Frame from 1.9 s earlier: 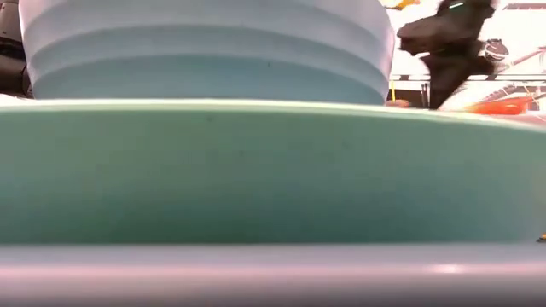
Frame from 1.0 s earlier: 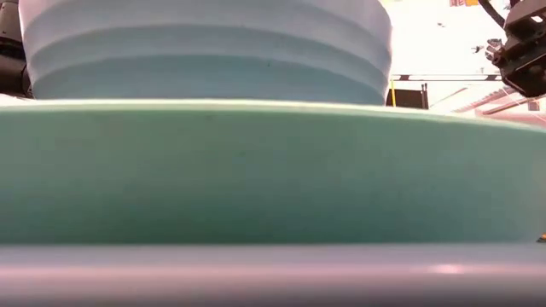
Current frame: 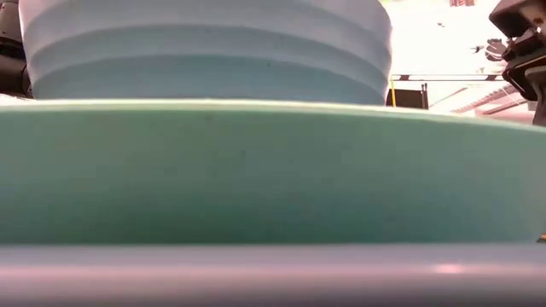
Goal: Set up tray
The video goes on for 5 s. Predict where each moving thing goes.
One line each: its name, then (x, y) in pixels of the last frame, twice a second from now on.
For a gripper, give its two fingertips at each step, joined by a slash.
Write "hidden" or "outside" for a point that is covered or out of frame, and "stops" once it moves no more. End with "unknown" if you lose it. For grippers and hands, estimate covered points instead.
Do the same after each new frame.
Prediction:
robot's right gripper: (524, 158)/(524, 158) (526, 163)/(526, 163) (533, 194)/(533, 194) outside (538, 160)/outside (468, 117)/(474, 122) (469, 125)/(475, 124) (444, 146)/(450, 145) (448, 166)/(455, 166) (466, 186)/(476, 185) (465, 192)/(473, 192)

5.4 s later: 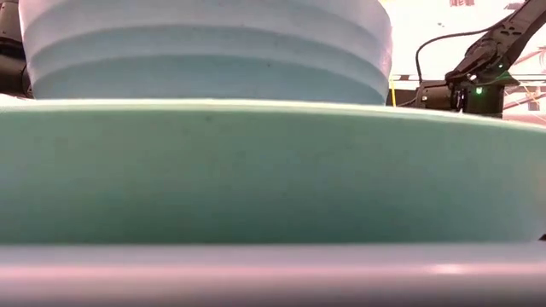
robot's right gripper: (466, 189)/(470, 189) (445, 151)/(449, 154) (530, 134)/(537, 139) (533, 81)/(539, 87) outside outside outside outside outside outside outside

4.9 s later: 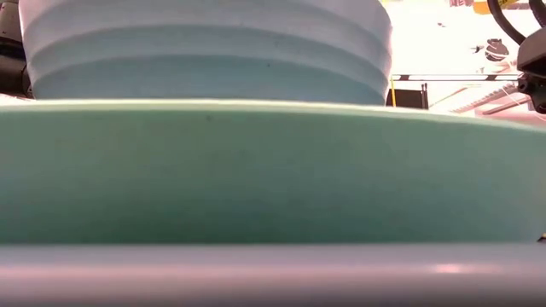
robot's right gripper: outside outside (497, 72)/(499, 80) (448, 52)/(448, 55) (454, 17)/(447, 27) (458, 7)/(448, 17) (432, 43)/(425, 50) (413, 77)/(411, 79) stops

